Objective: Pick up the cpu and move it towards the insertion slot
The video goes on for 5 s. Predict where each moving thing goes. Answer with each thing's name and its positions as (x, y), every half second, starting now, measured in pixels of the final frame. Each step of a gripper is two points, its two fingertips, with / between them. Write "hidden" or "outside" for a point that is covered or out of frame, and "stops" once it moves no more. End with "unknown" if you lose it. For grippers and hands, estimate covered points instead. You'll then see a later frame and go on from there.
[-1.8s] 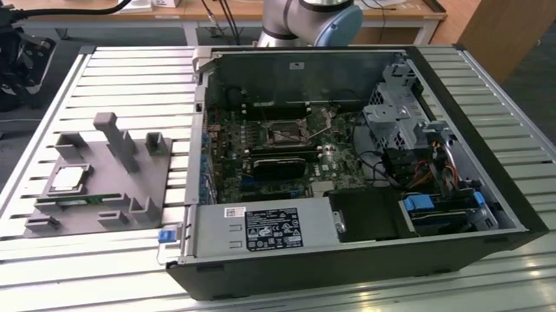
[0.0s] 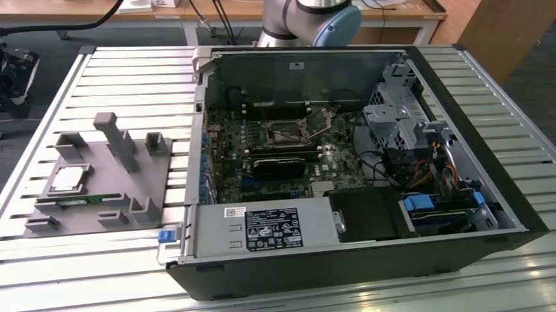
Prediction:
gripper: (25, 115)/(25, 115) (35, 119)/(23, 120) (43, 124)/(18, 125) (50, 128)/(14, 130) (52, 132)/(16, 134) (53, 133)/(18, 135) (55, 135)/(19, 137) (56, 136)/(21, 138) (57, 138)/(22, 140) (59, 140)/(24, 142) (61, 142)/(26, 144)

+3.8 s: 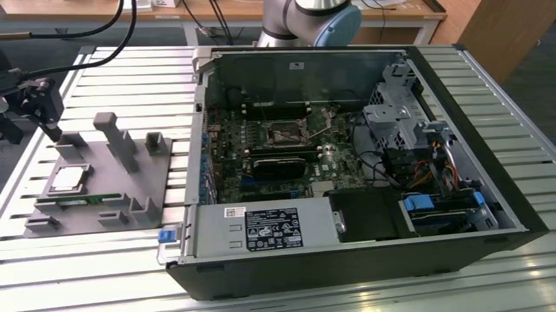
gripper: (57, 137)/(22, 139) (58, 139)/(23, 141) (60, 141)/(25, 143) (62, 143)/(27, 146) (63, 146)/(30, 148) (65, 149)/(32, 151) (67, 151)/(34, 153) (69, 154)/(36, 156) (73, 157)/(36, 159) (76, 160)/(39, 163) (78, 163)/(38, 166)

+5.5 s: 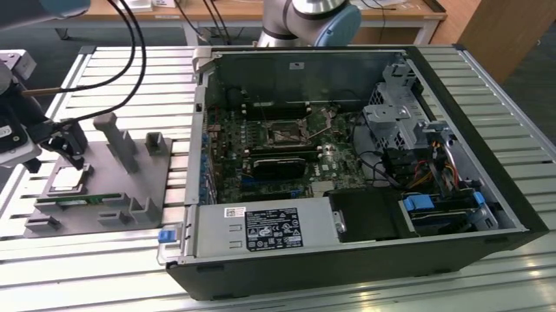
gripper: (80, 166)/(40, 169) (82, 169)/(43, 172) (84, 172)/(45, 175) (86, 175)/(48, 177) (86, 175)/(49, 178) (87, 176)/(49, 178) (87, 176)/(50, 178) (87, 176)/(50, 179) (88, 178)/(52, 180) (85, 180)/(59, 182) (85, 180)/(59, 182)

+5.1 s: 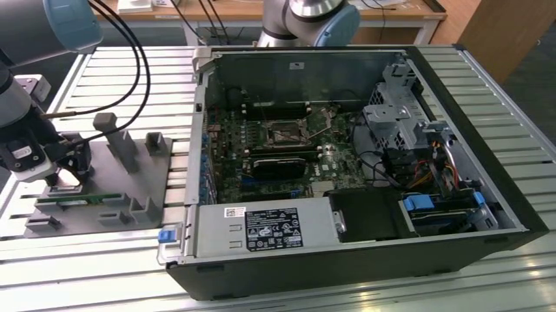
silver CPU chip: (68, 178) (68, 178) (68, 178) (66, 176) (64, 173) (61, 170) (59, 167) (57, 165) (56, 164) (55, 163) (51, 160)
gripper: (85, 180)/(59, 182) (85, 180)/(59, 182) (87, 179)/(57, 181) (87, 178)/(57, 180) (84, 177)/(58, 179) (80, 173)/(54, 175) (75, 167)/(48, 169) (75, 166)/(48, 168) (74, 166)/(47, 168) (72, 163)/(44, 165) (70, 160)/(42, 162)

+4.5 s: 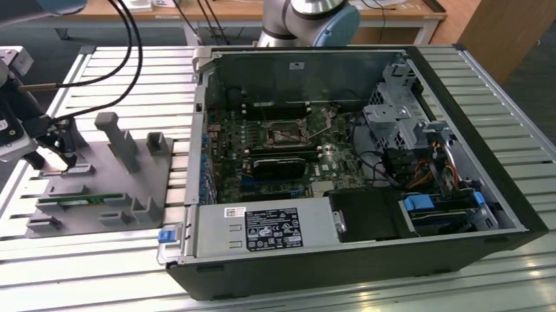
silver CPU chip: (55, 163) (51, 160) (46, 156) (42, 151) (37, 146) (30, 139) (24, 130) (17, 119) (11, 109) (4, 98) hidden
gripper: (72, 163)/(44, 165) (70, 160)/(42, 162) (66, 156)/(38, 158) (62, 151)/(33, 153) (58, 146)/(28, 148) (52, 139)/(21, 140) (45, 130)/(13, 132) (39, 122)/(6, 123) (31, 111)/outside (21, 98)/outside (10, 85)/outside

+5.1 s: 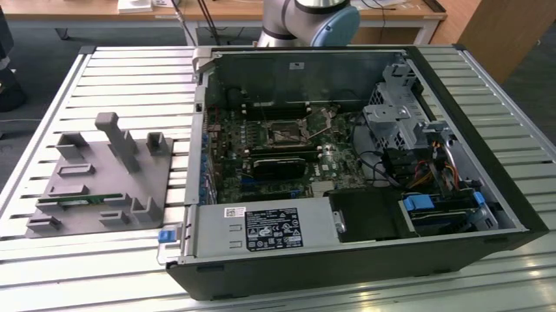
silver CPU chip: hidden hidden hidden (2, 75) (9, 75) (17, 75) (24, 75) (32, 75) (39, 75) (47, 75) (53, 74)
gripper: (8, 82)/outside (7, 76)/outside (16, 76)/outside (25, 76)/outside (35, 76)/outside (44, 76)/(6, 77) (52, 75)/(14, 77) (60, 75)/(23, 76) (67, 75)/(30, 76) (72, 75)/(35, 76) (78, 75)/(41, 76)

